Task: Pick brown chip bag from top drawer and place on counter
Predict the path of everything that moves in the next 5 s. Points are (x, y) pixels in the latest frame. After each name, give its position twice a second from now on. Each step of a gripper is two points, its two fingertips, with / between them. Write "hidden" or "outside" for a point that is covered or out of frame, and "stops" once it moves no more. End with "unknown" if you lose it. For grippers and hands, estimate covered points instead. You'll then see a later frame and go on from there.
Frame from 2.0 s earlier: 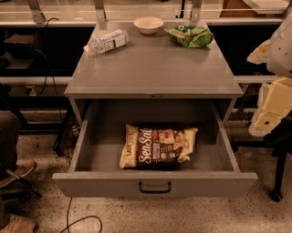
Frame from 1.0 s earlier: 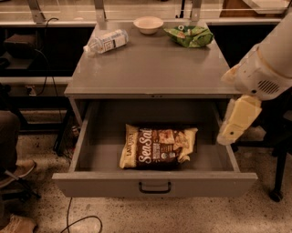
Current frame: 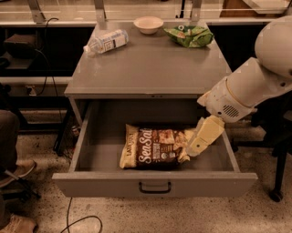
brown chip bag: (158, 147) (158, 147) (158, 147) (158, 147) (158, 147) (158, 147) (158, 147) (158, 148) (161, 144) (181, 133) (187, 128)
robot gripper: (191, 153)/(198, 101) (181, 155)/(192, 110) (171, 156)/(186, 119) (162, 157)/(179, 126) (156, 159)/(170, 128) (152, 163)/(162, 127) (148, 165)/(156, 126) (148, 162)/(155, 132) (151, 151)/(156, 136) (171, 139)/(177, 124) (177, 134)/(183, 118)

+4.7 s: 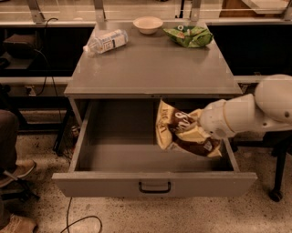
brown chip bag: (188, 130) (186, 127) (178, 106) (166, 78) (145, 64) (120, 58) (107, 59) (101, 64) (99, 64) (98, 64) (97, 66)
robot gripper: (177, 135)/(183, 120) (176, 133)/(182, 117) (169, 114)/(175, 97) (158, 87)/(164, 67) (138, 73)/(144, 53) (114, 66)/(118, 47) (102, 66)/(105, 49) (95, 70)/(100, 53) (91, 70)/(96, 53) (90, 71)/(94, 53) (90, 77)/(92, 51)

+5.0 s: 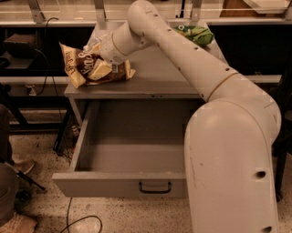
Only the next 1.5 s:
robot gripper: (90, 77)/(92, 51) (94, 86)/(92, 44) (102, 83)/(99, 32) (108, 76)/(105, 22)

